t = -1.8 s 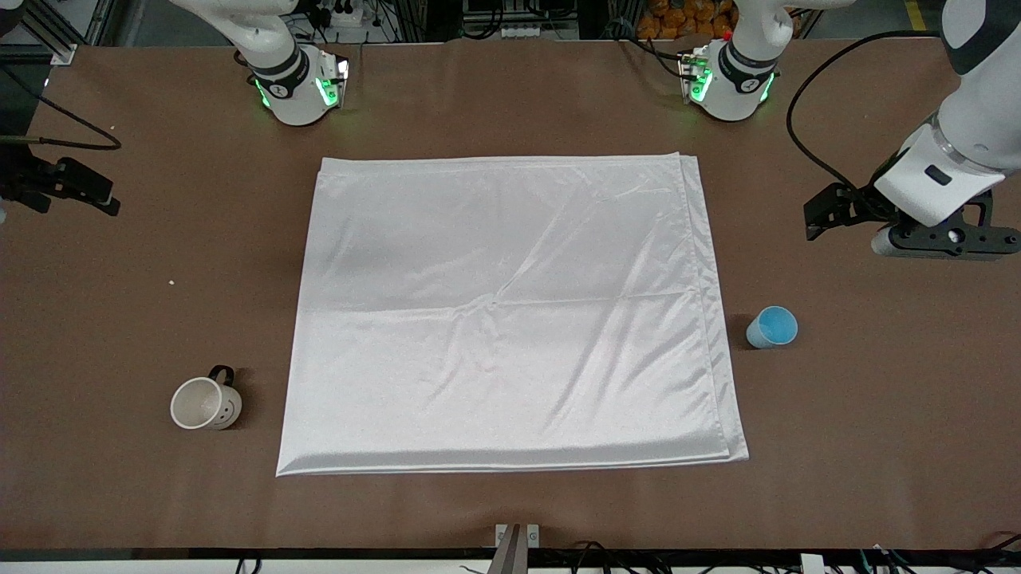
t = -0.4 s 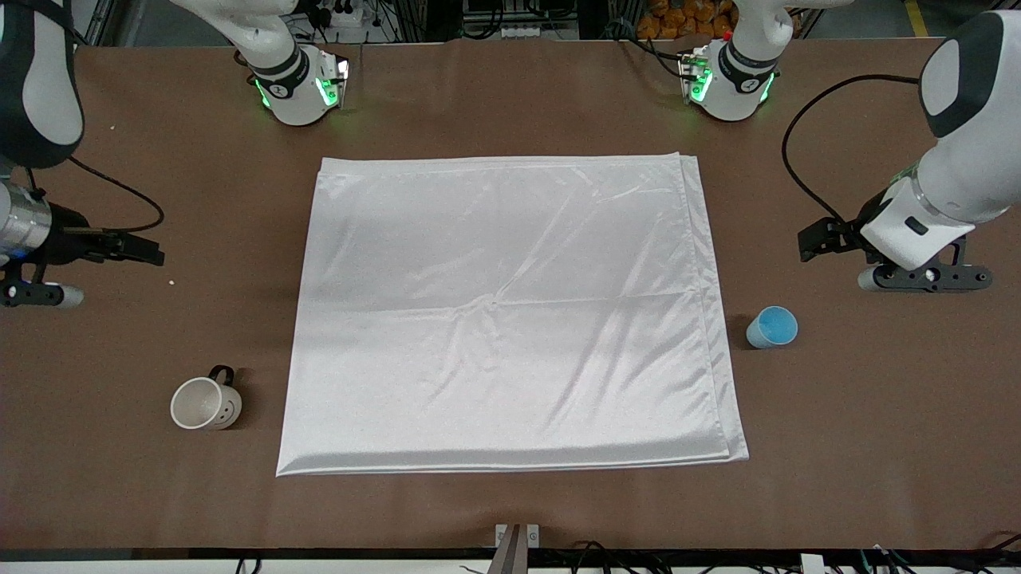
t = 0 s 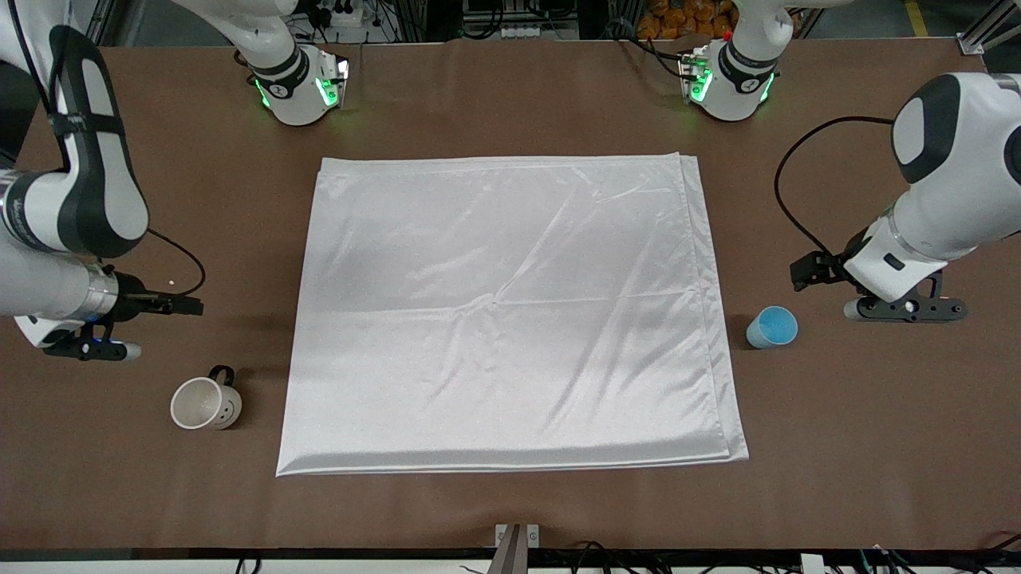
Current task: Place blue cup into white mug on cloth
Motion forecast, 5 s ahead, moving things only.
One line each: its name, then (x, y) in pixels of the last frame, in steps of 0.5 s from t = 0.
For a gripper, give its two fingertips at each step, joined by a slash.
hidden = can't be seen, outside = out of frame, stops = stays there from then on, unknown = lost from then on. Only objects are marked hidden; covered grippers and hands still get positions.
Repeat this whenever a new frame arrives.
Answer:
white mug with black handle: (206, 402) (206, 402) (206, 402) (206, 402) (206, 403) (203, 409) (221, 412) (255, 411) (311, 401) (424, 361) (473, 344)
robot's left gripper: (798, 287)/(855, 288) (777, 301)/(830, 303) (762, 326)/(811, 327) (745, 340)/(791, 341) (741, 337)/(785, 338) (738, 334)/(782, 335) (735, 332)/(778, 333) (738, 333)/(769, 333) (754, 334)/(756, 335) stops
robot's right gripper: (152, 305)/(198, 309) (179, 331)/(220, 336) (194, 356)/(234, 360) (192, 370)/(232, 373) (192, 377)/(232, 381) (191, 386)/(226, 390) (211, 388)/(215, 389) (225, 389)/(230, 390) (320, 373)/(324, 373) (437, 329)/(442, 329) (480, 319)/(484, 319)

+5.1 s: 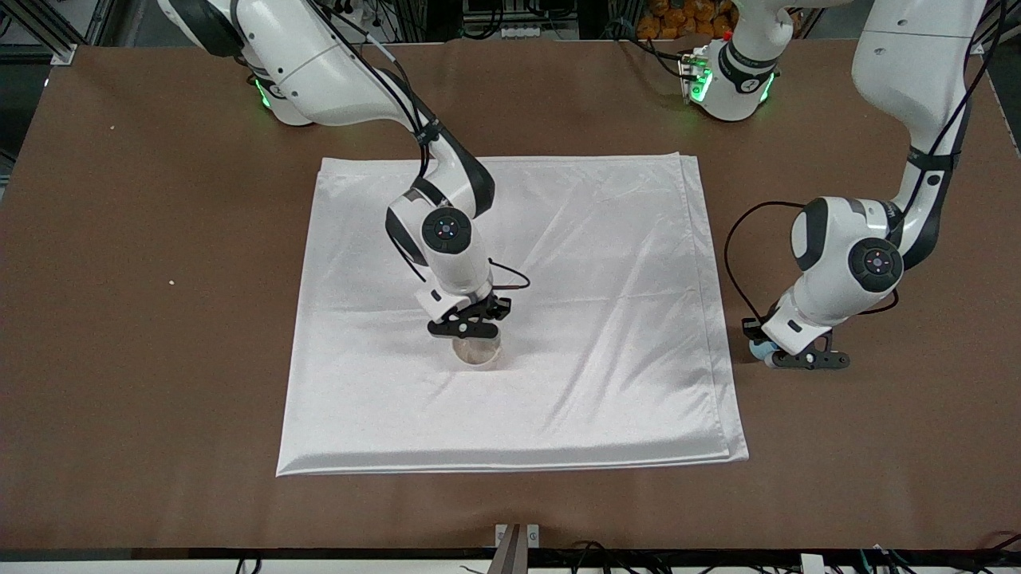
blue cup: (772, 338) (784, 345) (776, 341) (714, 330) (622, 314) (549, 317) (512, 321) (492, 334) (483, 341) stops
robot's left gripper: (757, 342)/(760, 342) (771, 346)/(773, 346) (768, 338)/(771, 339) (701, 323)/(703, 324) (598, 298)/(601, 300) (527, 305)/(529, 307) (493, 309)/(495, 311) (472, 320)/(474, 321) (467, 329)/(469, 331) stops
robot's right gripper: (480, 320)/(484, 320) (475, 321)/(491, 323) (457, 305)/(500, 316) (408, 308)/(456, 318) (228, 358)/(278, 363) (148, 318)/(201, 320) (69, 276)/(133, 280) (56, 261)/(123, 264) (69, 260)/(137, 261) (60, 253)/(128, 255) (67, 253)/(132, 253)

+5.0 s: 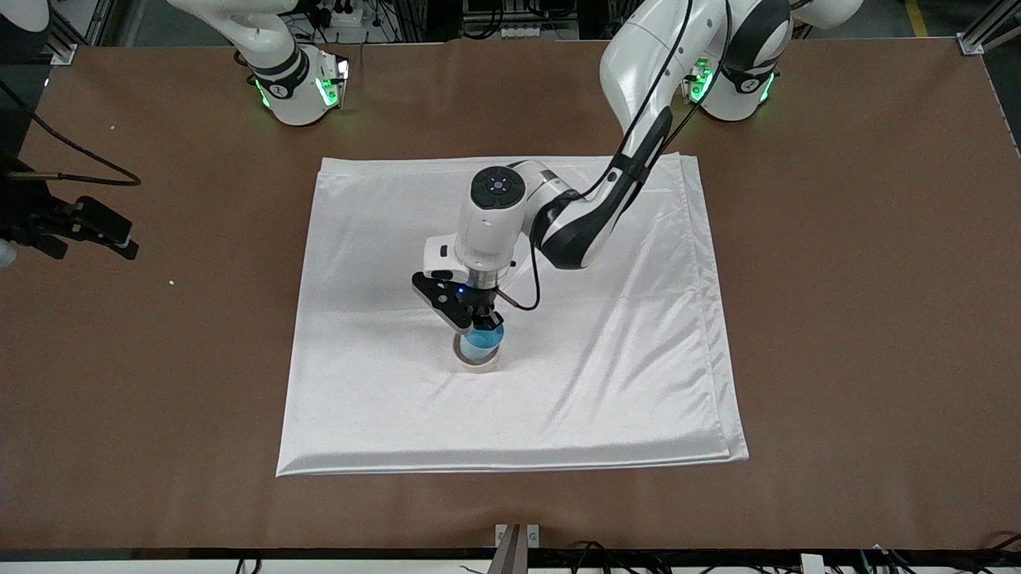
robot's left gripper: (465, 325)/(466, 327) (461, 321)/(472, 331) (450, 309)/(483, 340) (488, 295)/(530, 325) (590, 258)/(650, 286) (676, 203)/(745, 225) (742, 181)/(810, 195) (769, 188)/(834, 197) (790, 197)/(854, 202) (796, 197)/(860, 199) (819, 200)/(883, 197)

